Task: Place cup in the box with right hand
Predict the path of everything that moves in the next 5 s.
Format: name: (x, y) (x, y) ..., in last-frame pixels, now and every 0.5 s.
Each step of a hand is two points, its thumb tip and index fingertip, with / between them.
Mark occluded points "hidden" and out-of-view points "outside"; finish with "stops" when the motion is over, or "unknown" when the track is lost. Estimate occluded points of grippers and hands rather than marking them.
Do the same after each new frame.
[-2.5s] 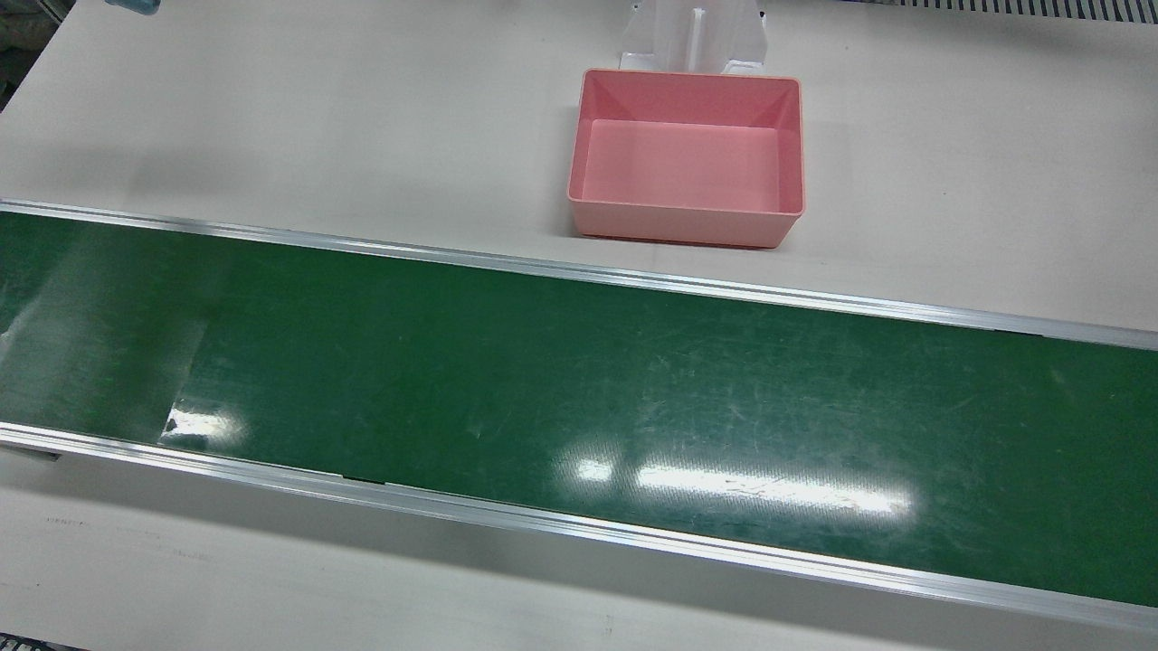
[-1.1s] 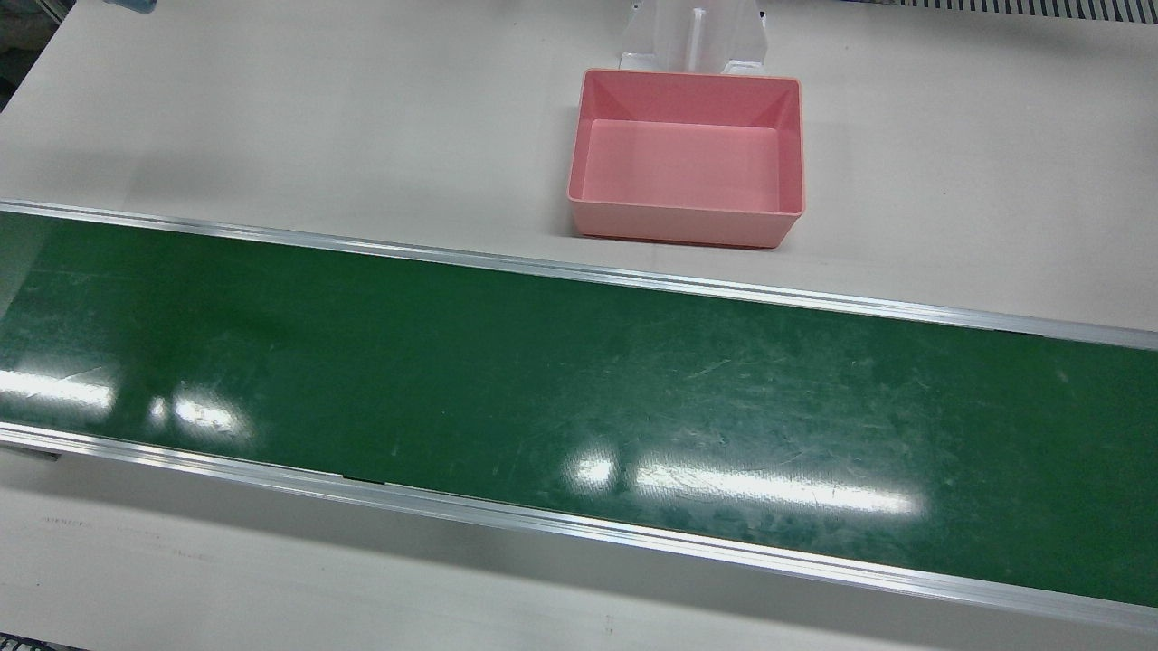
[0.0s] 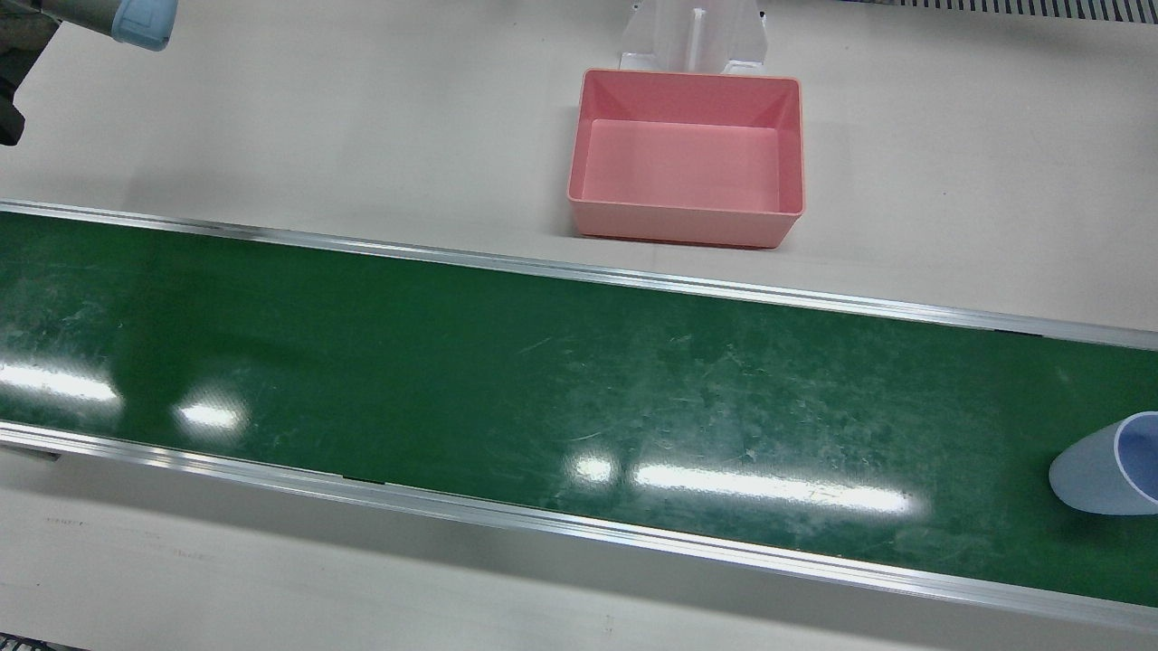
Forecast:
blue plastic cup: (1122, 465) (1024, 449) (926, 433) (825, 418) (724, 403) (627, 390) (530, 377) (439, 365) (355, 354) (271, 343) (198, 333)
five-fingered robot hand: outside outside (94, 248)/(0, 371) (95, 247)/(0, 369) (98, 246)/(2, 368) (110, 249)/(15, 376) (122, 252)/(28, 383) (135, 255)/(42, 388) (147, 258)/(58, 391) (159, 262)/(74, 394) (161, 278)/(82, 397)

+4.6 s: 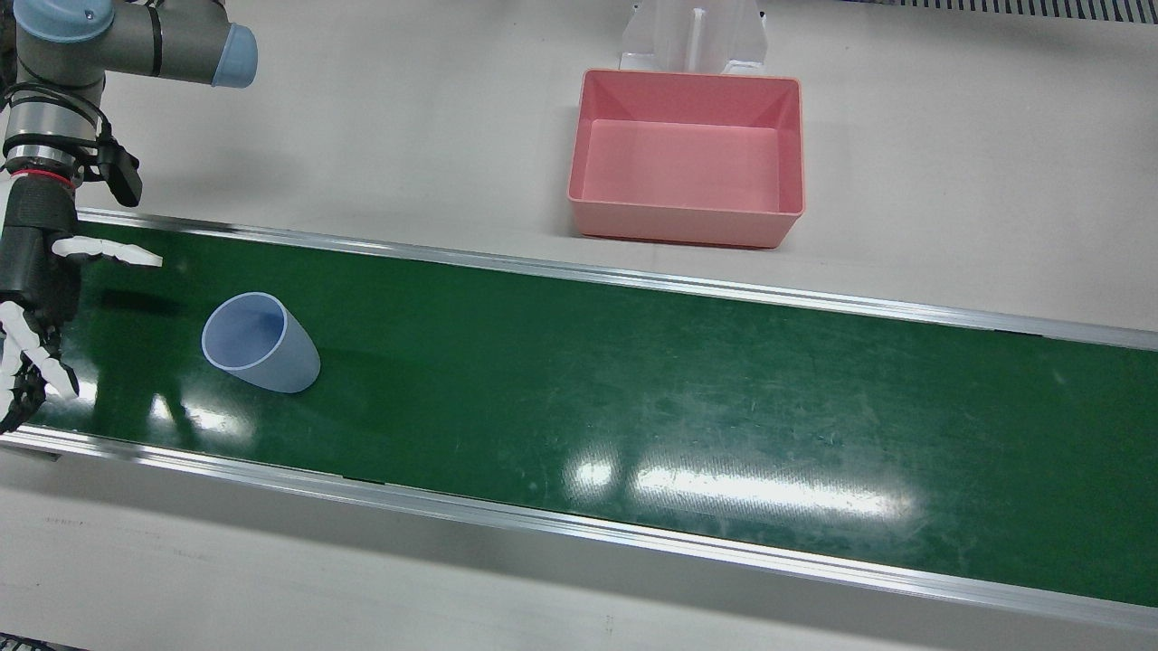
blue plastic cup: (259, 342) (187, 332) (115, 322) (80, 302) (59, 273) (126, 197) (363, 123) (482, 105) (601, 87) (651, 94) (651, 120)
five-fingered robot hand: (161, 262)/(76, 394) (161, 281)/(83, 398) (161, 299)/(89, 401) (145, 287)/(92, 373) (133, 262)/(99, 334) (192, 189)/(178, 267) (363, 107)/(417, 191) (480, 83)/(533, 171) (598, 59)/(649, 151) (656, 42)/(700, 142) (671, 30)/(702, 141)

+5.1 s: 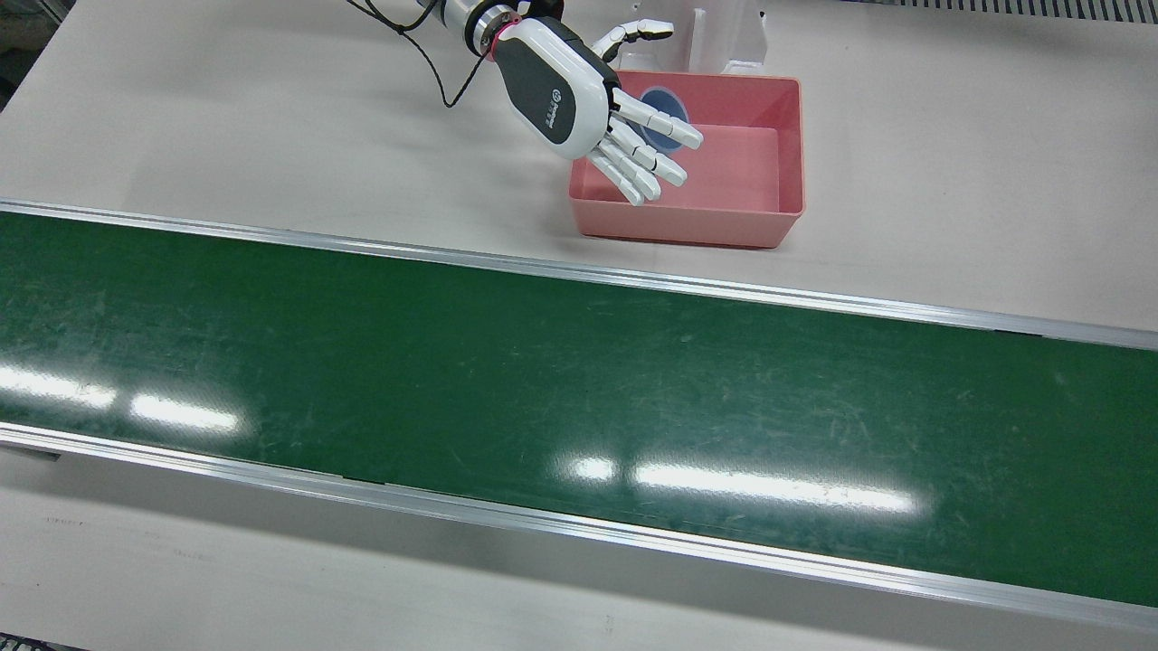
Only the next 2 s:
blue plastic cup: (651, 123) (684, 188) (685, 193) stops
five-fingered robot hand: (673, 29)/(702, 141) (658, 6)/(695, 144) (502, 70)/(494, 215) (345, 135)/(294, 286) (212, 190)/(123, 347)

